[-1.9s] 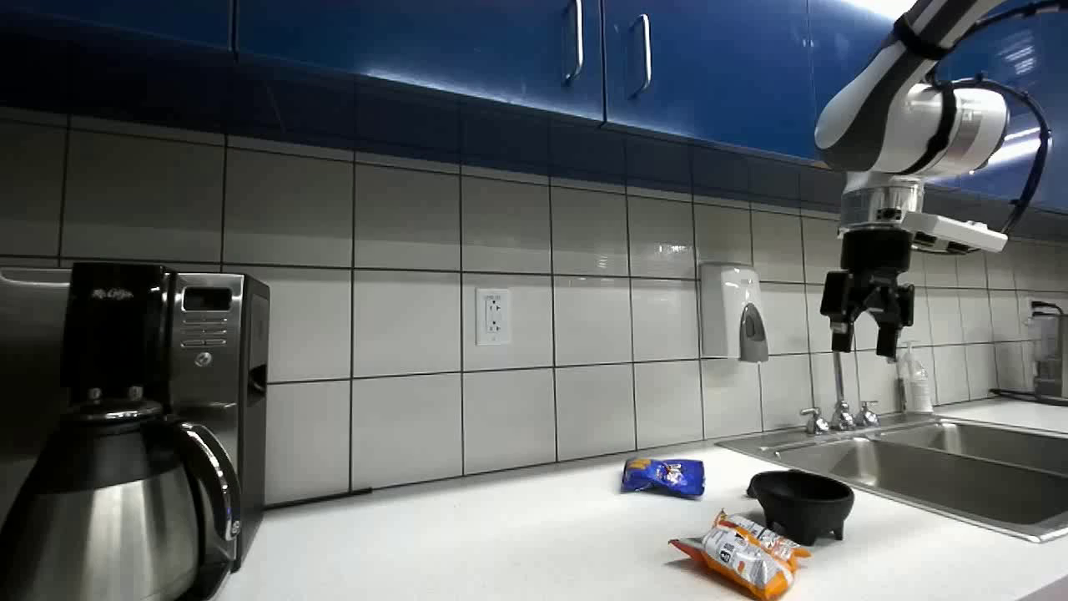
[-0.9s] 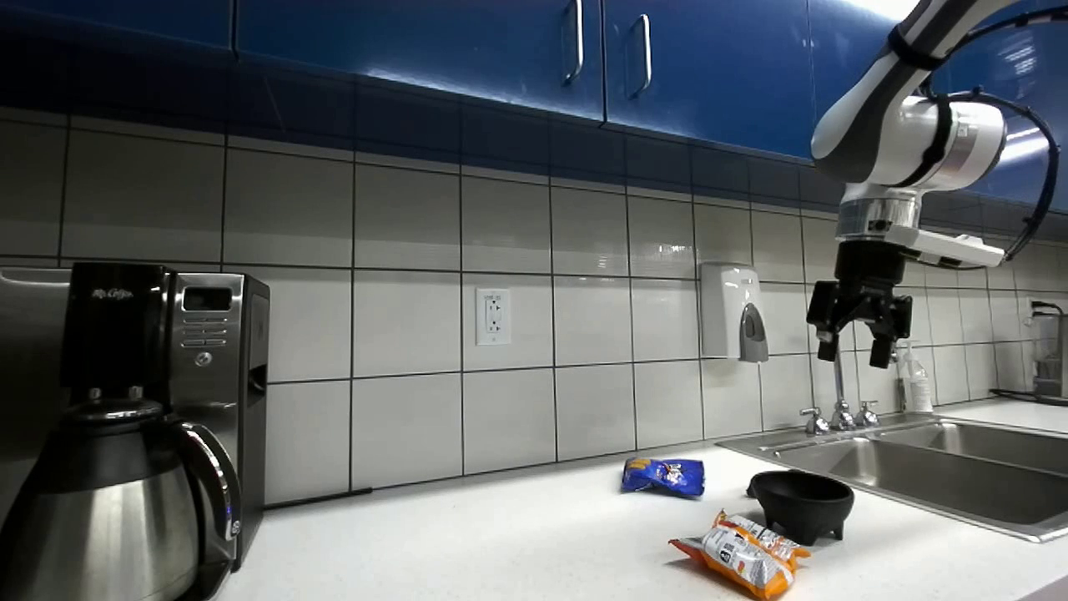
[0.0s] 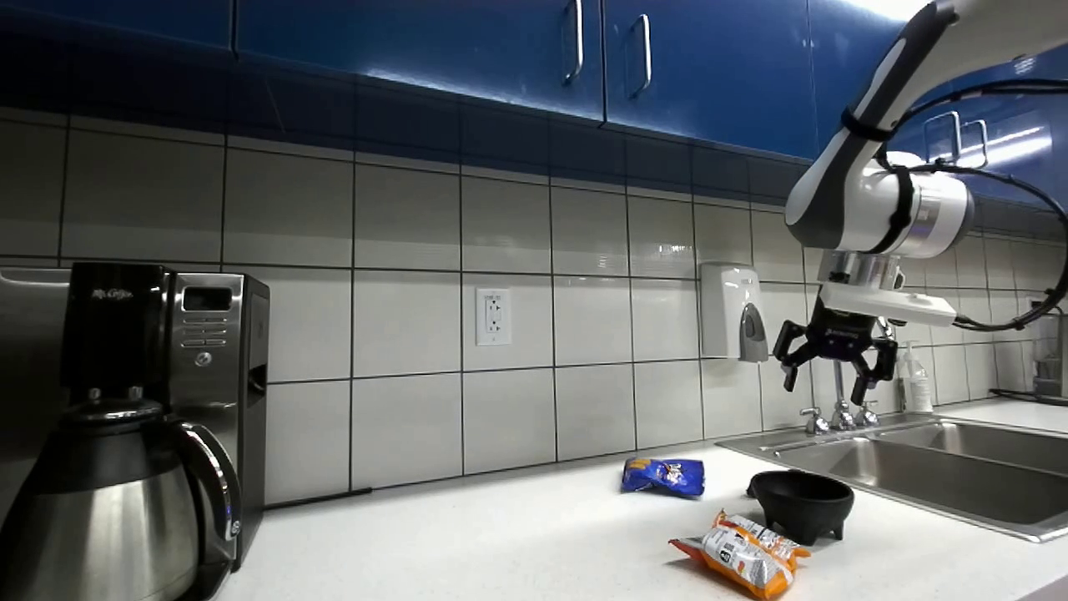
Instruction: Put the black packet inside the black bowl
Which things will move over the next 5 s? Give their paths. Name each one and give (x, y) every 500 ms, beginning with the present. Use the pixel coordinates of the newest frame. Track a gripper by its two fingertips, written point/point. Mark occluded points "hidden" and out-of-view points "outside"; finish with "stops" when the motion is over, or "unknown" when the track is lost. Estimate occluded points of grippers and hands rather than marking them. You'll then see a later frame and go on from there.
black snack packet: (769, 489) (769, 489) (769, 489) (769, 489) (769, 489) (769, 489) (769, 489) (769, 489) (769, 488) (768, 486) (757, 469)
gripper: (853, 402)/(792, 391) (837, 415)/(776, 402) (831, 433)/(771, 418) (824, 447)/(766, 432) (816, 457)/(759, 443) (810, 467)/(754, 453) (807, 477)/(752, 463) (807, 484)/(751, 471) (794, 486)/(757, 478) (781, 482)/(763, 478) (773, 473)/(758, 469)

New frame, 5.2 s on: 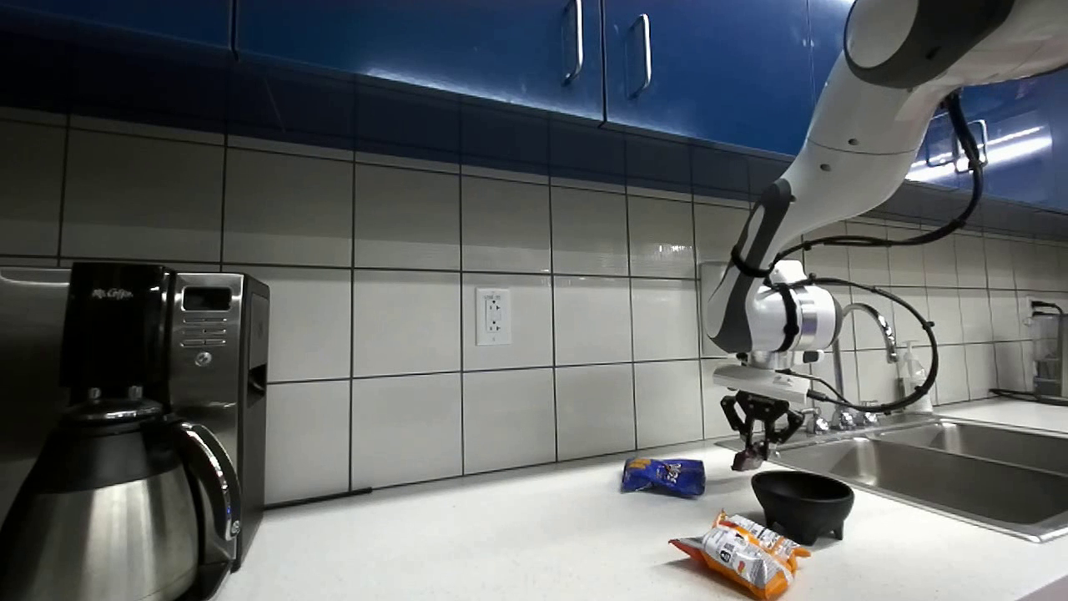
black snack packet: (751, 457) (741, 428) (743, 420) (747, 415) (765, 429) (782, 444) (797, 456) (804, 468) (813, 485) (823, 491) (823, 491)
gripper: (765, 458)/(750, 454) (753, 428)/(739, 424) (742, 420)/(727, 416) (754, 417)/(739, 412) (770, 429)/(754, 425) (786, 443)/(770, 439) (800, 454)/(783, 451) (805, 463)/(788, 459) (817, 470)/(785, 464) (833, 466)/(773, 455) (827, 453)/(768, 443)

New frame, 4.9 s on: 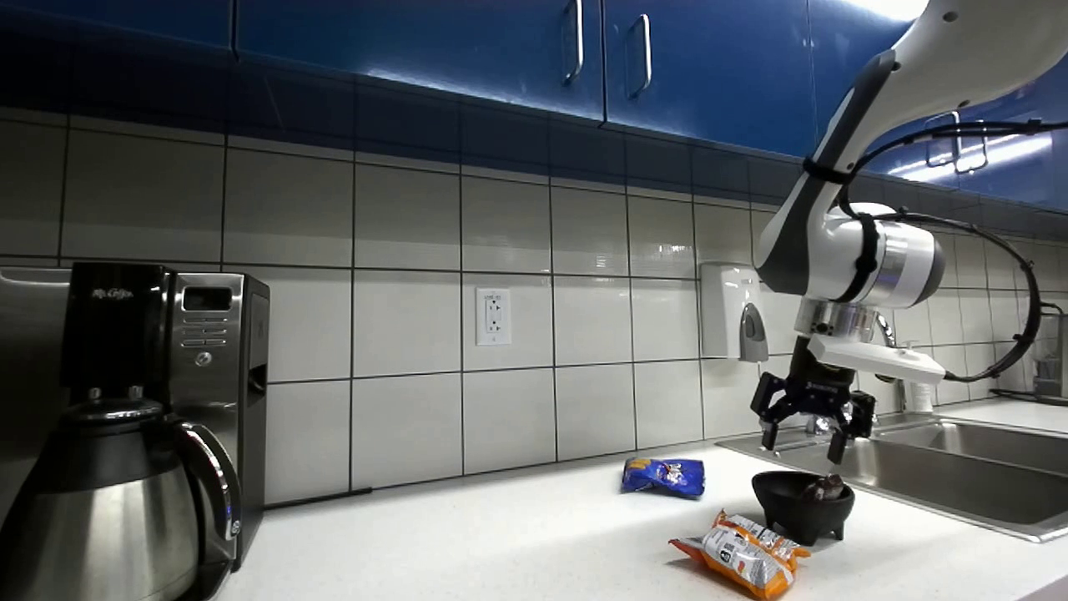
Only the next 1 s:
gripper: (830, 460)/(770, 449) (818, 436)/(761, 427) (810, 418)/(761, 413)

